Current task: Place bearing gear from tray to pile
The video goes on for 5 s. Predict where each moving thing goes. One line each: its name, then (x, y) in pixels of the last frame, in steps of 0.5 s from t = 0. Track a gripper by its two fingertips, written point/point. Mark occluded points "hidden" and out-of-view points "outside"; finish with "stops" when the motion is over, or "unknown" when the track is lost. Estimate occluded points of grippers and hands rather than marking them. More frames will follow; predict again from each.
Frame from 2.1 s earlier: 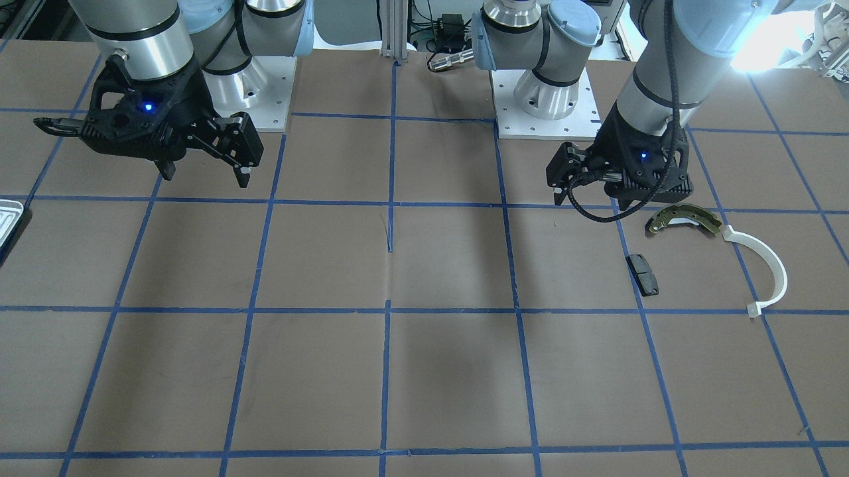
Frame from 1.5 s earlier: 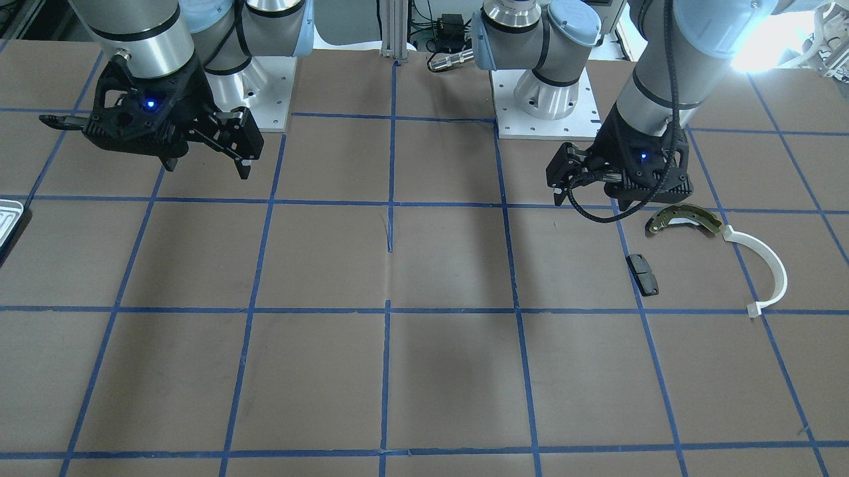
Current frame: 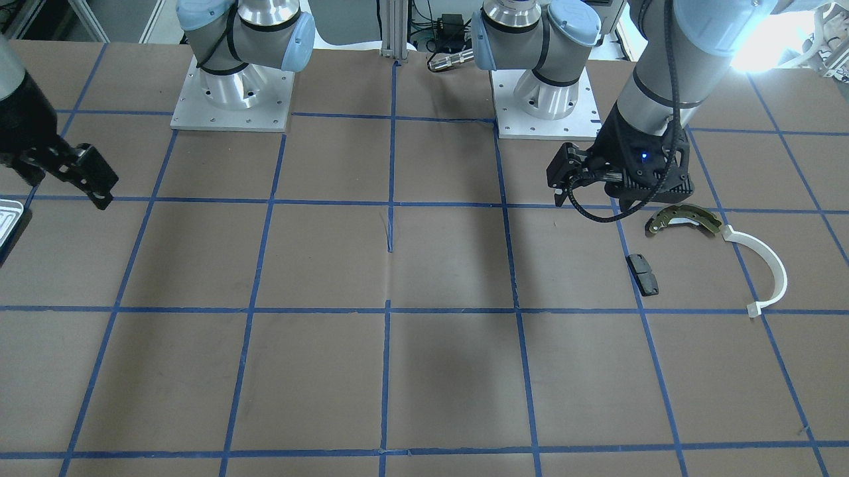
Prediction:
robot's right gripper: (112, 200)/(50, 179) (19, 206)/outside outside outside outside outside outside outside outside stops

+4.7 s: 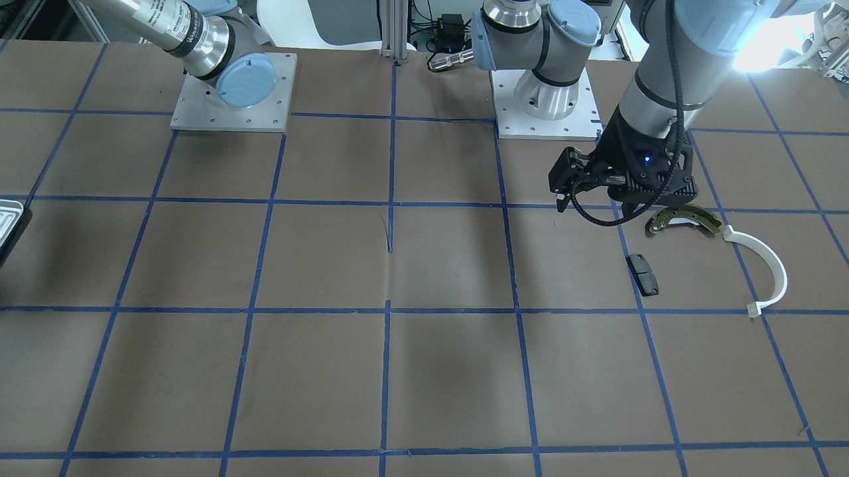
robot's left gripper: (619, 213)/(560, 208) (620, 213)/(560, 208) (620, 214)/(561, 209) (620, 217)/(561, 212) (620, 217)/(561, 212) (618, 217)/(560, 213) (618, 213)/(559, 208) (617, 215)/(559, 210) (613, 222)/(556, 218) (575, 237)/(520, 233) (501, 262)/(449, 255)
robot's right gripper: outside outside outside outside (76, 264)/(62, 270) (221, 283)/(207, 286) (357, 279)/(345, 281) (411, 274)/(398, 274) (387, 290)/(341, 289) (211, 303)/(151, 312) (37, 264)/outside

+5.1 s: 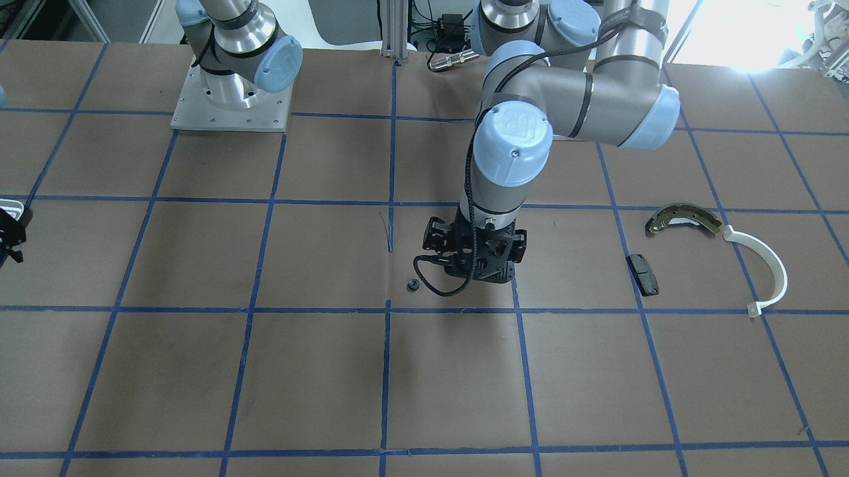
robot's left gripper: (492, 266)/(441, 258) (447, 286)/(400, 277) (439, 290)/(396, 281) (437, 286)/(401, 278) (435, 286)/(402, 279) (428, 286)/(409, 281) (426, 288)/(415, 285) (496, 298)/(483, 296) (637, 294)/(624, 293) (698, 277)/(686, 277) (686, 266)/(676, 266)
robot's right gripper: (25, 256)/outside (0, 227)/outside (1, 234)/outside (3, 237)/outside outside outside outside (116, 286)/(101, 289) (291, 292)/(278, 294) (416, 285)/(405, 285) (439, 278)/(412, 276)

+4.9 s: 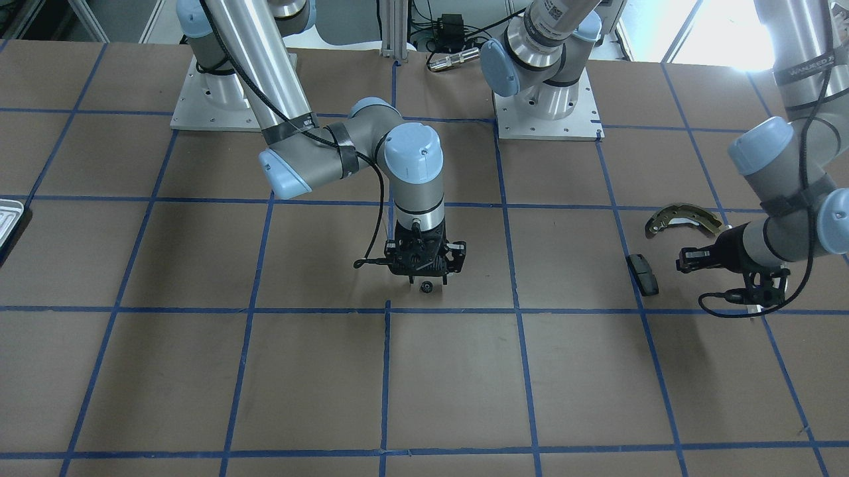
robot's left gripper: (689, 266)/(679, 266) (676, 267)/(665, 267) (680, 265)/(669, 265) (704, 265)/(671, 266) (707, 284)/(659, 281) (594, 294)/(542, 289) (492, 291)/(442, 283) (450, 296)/(404, 287) (445, 293)/(405, 285) (442, 288)/(410, 282) (434, 287)/(423, 285)
robot's right gripper: (438, 278)/(414, 277) (402, 271)/(351, 269) (247, 215)/(181, 214) (205, 177)/(136, 173) (210, 162)/(143, 158) (212, 162)/(145, 157) (207, 163)/(140, 158) (209, 166)/(142, 161) (205, 165)/(137, 159) (204, 166)/(136, 158) (227, 167)/(161, 159)

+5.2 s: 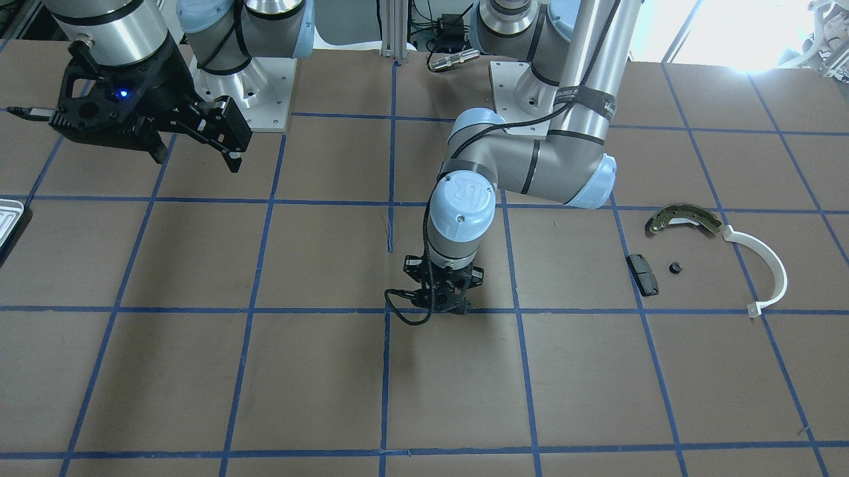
robot's left gripper: (445, 289)/(433, 287) (568, 302)/(555, 300) (692, 290)/(679, 288) (726, 265)/(715, 264) (709, 263)/(699, 262) (701, 264)/(691, 263) (697, 265)/(687, 264) (699, 264)/(681, 262) (722, 265)/(684, 261) (738, 267)/(689, 262) (656, 250)/(593, 237)

